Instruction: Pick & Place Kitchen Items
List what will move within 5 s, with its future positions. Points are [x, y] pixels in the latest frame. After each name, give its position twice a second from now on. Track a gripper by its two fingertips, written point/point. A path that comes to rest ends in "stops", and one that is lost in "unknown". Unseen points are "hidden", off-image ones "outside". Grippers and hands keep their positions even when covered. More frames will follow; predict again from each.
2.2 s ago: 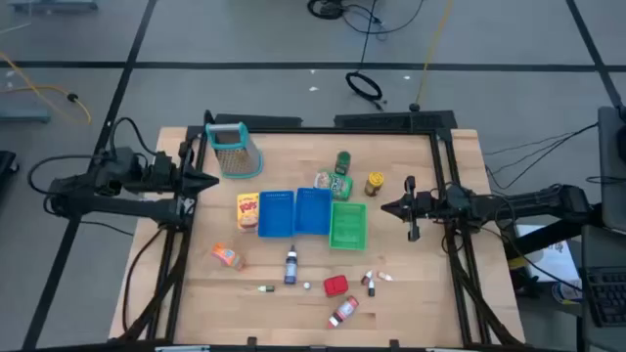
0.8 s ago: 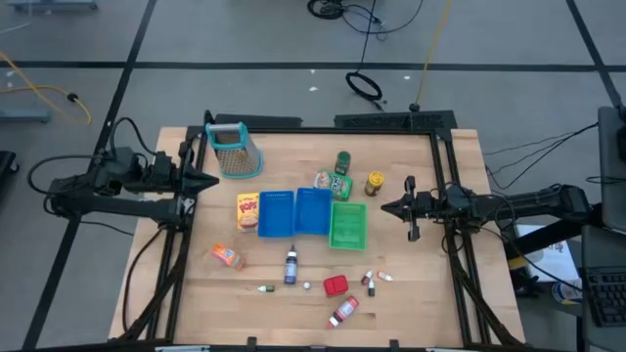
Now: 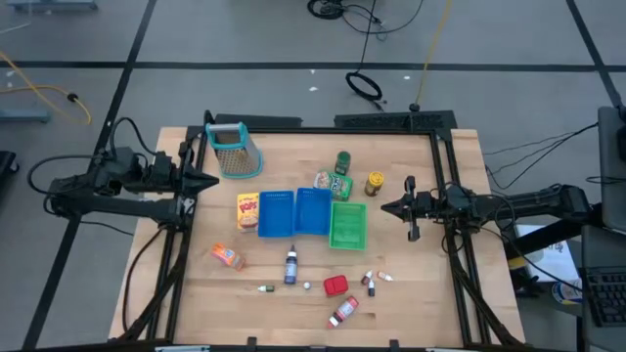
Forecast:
robot's left gripper: [221, 180]/[221, 182] [221, 180]/[220, 181] [221, 167]/[221, 169] stops
robot's right gripper: [381, 208]/[381, 208] [382, 206]/[382, 206] [384, 204]/[384, 203] [387, 201]/[387, 200] [394, 195]/[394, 194] [389, 179]/[390, 178] [383, 172]/[383, 172] [376, 178]/[376, 177] [377, 185]/[379, 181] [374, 191]/[381, 177] [375, 187]/[386, 173]

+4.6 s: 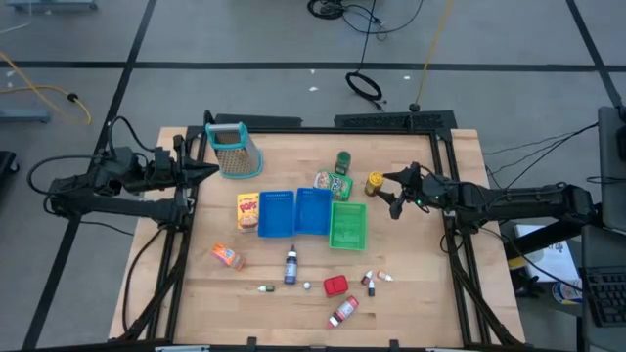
spice jar with yellow lid: [374, 184] [374, 183] [374, 182] [374, 181] [374, 181] [373, 180] [372, 180] [369, 190] [360, 203] [353, 218] [351, 223]
robot's right gripper: [375, 190]/[383, 176] [376, 187]/[386, 172] [374, 184]/[386, 171] [366, 185]/[377, 171] [365, 184]/[375, 171] [366, 182]/[374, 172] [365, 181]/[372, 170] [363, 190]/[368, 177] [353, 208]/[357, 195] [346, 223]/[349, 210] [345, 228]/[347, 214]

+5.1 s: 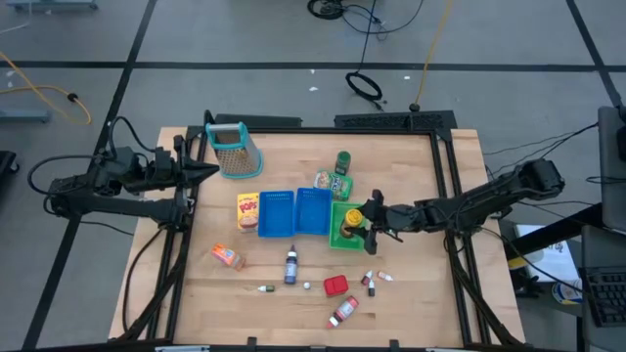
robot's left gripper: [221, 167]/[221, 169] [223, 168]/[223, 169] [227, 169]/[227, 171] [232, 171]/[232, 173] [234, 172]/[234, 173] [237, 172]/[238, 174] [246, 174]/[246, 176] stops
robot's right gripper: [344, 227]/[347, 213] [341, 228]/[345, 215] [340, 227]/[345, 212] [340, 224]/[344, 207] [344, 196]/[351, 180] [346, 176]/[355, 162] [347, 166]/[356, 154] [343, 165]/[352, 153] [342, 165]/[350, 153] [337, 167]/[345, 156] [333, 165]/[340, 154]

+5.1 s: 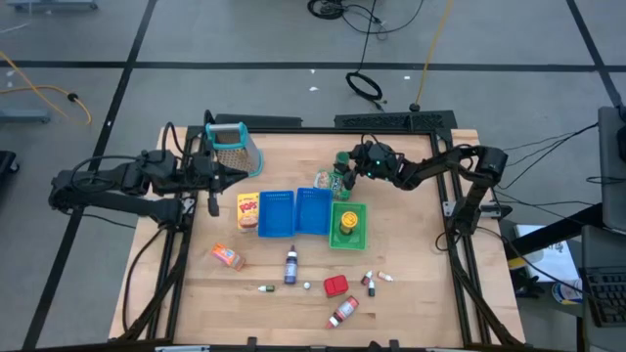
spice jar with green lid: [341, 163] [341, 163] [346, 163] [347, 184] [348, 197] [347, 201] [344, 205] [344, 207] stops
robot's right gripper: [334, 164]/[340, 155] [334, 164]/[340, 156] [340, 161]/[346, 152] [342, 185]/[345, 174] [342, 200]/[345, 188] [340, 204]/[343, 193] [337, 208]/[340, 197] [338, 209]/[341, 196] [337, 205]/[340, 191] [338, 224]/[337, 210] [350, 257]/[346, 243]

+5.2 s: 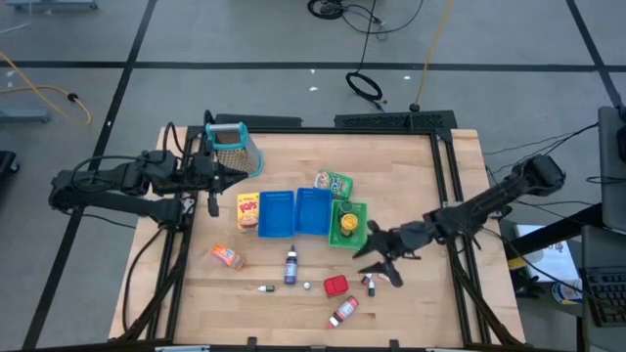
small orange and white dropper bottle: [384, 277] [384, 277] [384, 277] [384, 277] hidden [385, 267] [385, 266] [385, 266] [385, 266] [384, 263] [380, 258]
robot's right gripper: [358, 272]/[353, 259] [378, 291]/[376, 282] [381, 287]/[382, 278] [381, 286]/[383, 278] [378, 290]/[380, 281] [382, 269]/[384, 259] [384, 271]/[386, 261] [383, 269]/[385, 260] [382, 269]/[383, 261] [383, 267]/[383, 263] [376, 260]/[376, 257]

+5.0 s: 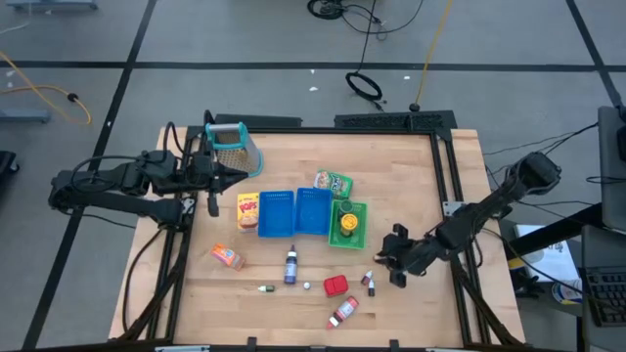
small orange and white dropper bottle: [380, 258] [368, 233] [342, 211] [319, 204] [315, 201] [313, 206] [307, 221] stops
robot's right gripper: [376, 260]/[376, 257] [363, 235]/[363, 232] [337, 212]/[338, 208] [313, 203]/[313, 200] [310, 204]/[311, 201] [310, 207]/[310, 203] [308, 206]/[309, 200] [308, 227]/[307, 220] [322, 259]/[319, 252] [343, 298]/[338, 291] [354, 304]/[351, 296]

